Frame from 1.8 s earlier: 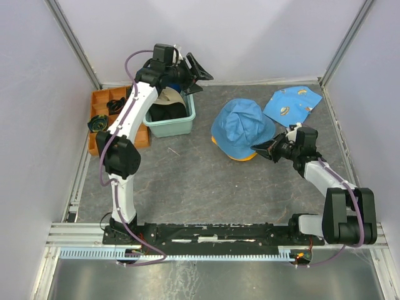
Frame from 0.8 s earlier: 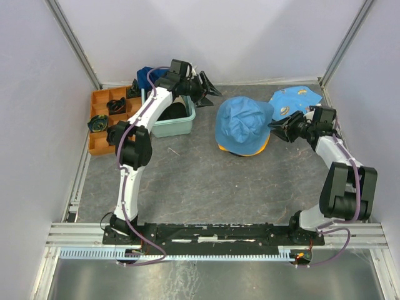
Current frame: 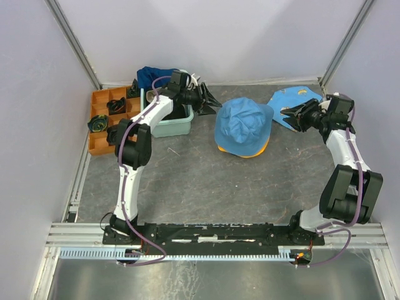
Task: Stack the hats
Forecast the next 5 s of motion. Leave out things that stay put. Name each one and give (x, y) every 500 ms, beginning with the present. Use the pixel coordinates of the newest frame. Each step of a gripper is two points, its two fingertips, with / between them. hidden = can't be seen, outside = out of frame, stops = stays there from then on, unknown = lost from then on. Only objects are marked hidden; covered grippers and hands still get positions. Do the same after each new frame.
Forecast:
robot's left gripper: (216, 113)/(222, 106) (218, 114)/(222, 109) (217, 110)/(220, 105) (219, 113)/(222, 108) (219, 114)/(223, 108) (218, 113)/(222, 107) (220, 114)/(224, 108) (224, 116)/(224, 116) (221, 118)/(221, 118) stops
robot's right gripper: (282, 112)/(284, 118) (283, 114)/(285, 120) (283, 115)/(285, 121) (283, 114)/(285, 121) (283, 114)/(285, 121) (283, 114)/(285, 121) (283, 114)/(285, 121) (283, 115)/(285, 122) (280, 123)/(281, 130) (271, 134)/(273, 142) (263, 131)/(265, 139)

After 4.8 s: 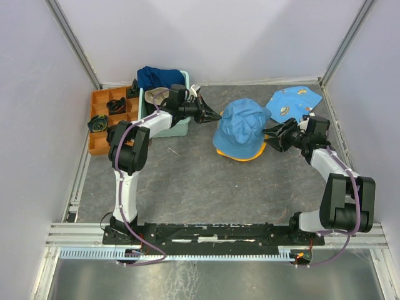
robot's right gripper: (263, 131)/(265, 139) (262, 132)/(265, 140) (264, 133)/(264, 133) (270, 131)/(269, 142) (285, 120)/(281, 130) (275, 120)/(273, 130) (266, 122)/(263, 132) (265, 127)/(263, 136) (262, 136)/(262, 137) (261, 143)/(261, 143) (262, 147)/(262, 147)

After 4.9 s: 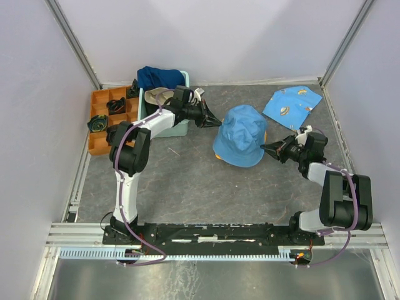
robot's left gripper: (221, 125)/(221, 125) (220, 126)/(220, 126) (220, 127)/(220, 127) (218, 130)/(218, 130) (218, 130)/(218, 130) (217, 131)/(217, 131) (215, 131)/(218, 129) (215, 129)/(217, 127) (213, 119)/(216, 117) (195, 104)/(198, 99) (154, 87)/(158, 81)
robot's right gripper: (262, 147)/(262, 147) (266, 145)/(266, 145) (268, 143)/(268, 144) (269, 138)/(269, 138) (269, 138)/(269, 138) (268, 139)/(268, 139) (270, 138)/(272, 141) (273, 130)/(276, 135) (274, 131)/(277, 136) (276, 128)/(281, 136) (277, 124)/(282, 133)

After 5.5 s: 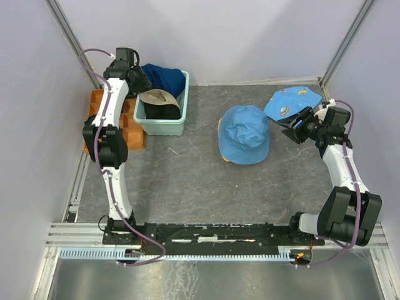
black hat with beige lining: (161, 104) (161, 105) (162, 104) (163, 105) (163, 87) (172, 71) (191, 70) (206, 73) (209, 75) (210, 77) (215, 78)
robot's left gripper: (144, 91)/(150, 87) (141, 97)/(150, 93) (142, 91)/(149, 86) (151, 89)/(151, 89) (160, 71)/(160, 71) (180, 41)/(180, 41) (195, 36)/(195, 36) (204, 34)/(204, 34) (210, 36)/(210, 36) (210, 36)/(210, 36) (213, 37)/(213, 37)
robot's right gripper: (278, 122)/(283, 130) (278, 121)/(282, 130) (278, 121)/(283, 129) (278, 121)/(282, 129) (280, 98)/(284, 105) (249, 86)/(255, 90) (219, 100)/(230, 99) (224, 102)/(238, 100) (220, 94)/(235, 92) (218, 89)/(233, 87) (213, 81)/(228, 79)

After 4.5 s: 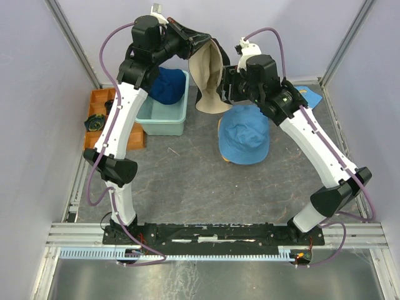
black hat with beige lining: (210, 77) (215, 78) (219, 78) (232, 80) (263, 93) (262, 94) (252, 88) (249, 88) stops
robot's left gripper: (210, 36)/(210, 36) (213, 37)/(213, 37) (205, 39)/(205, 39) (219, 60)/(219, 60) (211, 62)/(211, 62) (218, 69)/(220, 69) (220, 92)/(231, 94) (222, 100)/(234, 92) (214, 92)/(230, 94) (214, 95)/(230, 102) (222, 97)/(233, 102)
robot's right gripper: (218, 89)/(233, 87) (214, 81)/(227, 79) (233, 70)/(233, 70) (255, 70)/(255, 70) (279, 87)/(279, 87) (282, 83)/(282, 83) (268, 77)/(268, 77) (265, 78)/(265, 78) stops

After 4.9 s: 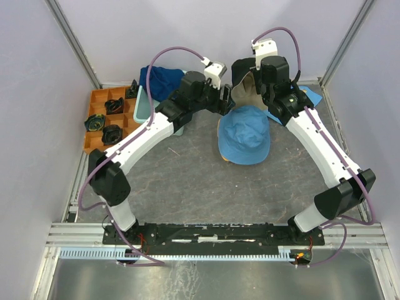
light blue bucket hat: (244, 134) (244, 134) (243, 135) (243, 136) (242, 136) (240, 139) (234, 146) (232, 149) (228, 151) (226, 154) (225, 156)
orange hat: (243, 136) (243, 136) (242, 136) (242, 137) (241, 137) (238, 140) (232, 147) (230, 151) (227, 153) (224, 157) (224, 158)
black hat with beige lining: (249, 86) (247, 84) (252, 89) (257, 95) (260, 99) (252, 104) (239, 113) (232, 119) (226, 124) (225, 129) (224, 131)
robot's left gripper: (220, 97)/(234, 103) (229, 91)/(229, 91) (221, 107)/(221, 107) (219, 108)/(219, 108) (232, 82)/(232, 82) (221, 102)/(221, 102) (205, 117)/(205, 117) (201, 126)/(201, 126) (192, 132)/(192, 132) (191, 139)/(191, 139) (192, 144)/(192, 144)
robot's right gripper: (265, 77)/(265, 77) (267, 79)/(267, 79) (266, 103)/(266, 103) (259, 126)/(259, 126) (260, 120)/(260, 120) (257, 125)/(257, 125) (244, 142)/(244, 142) (242, 149)/(242, 149) (243, 152)/(243, 152) (246, 158)/(246, 158) (242, 160)/(242, 160)

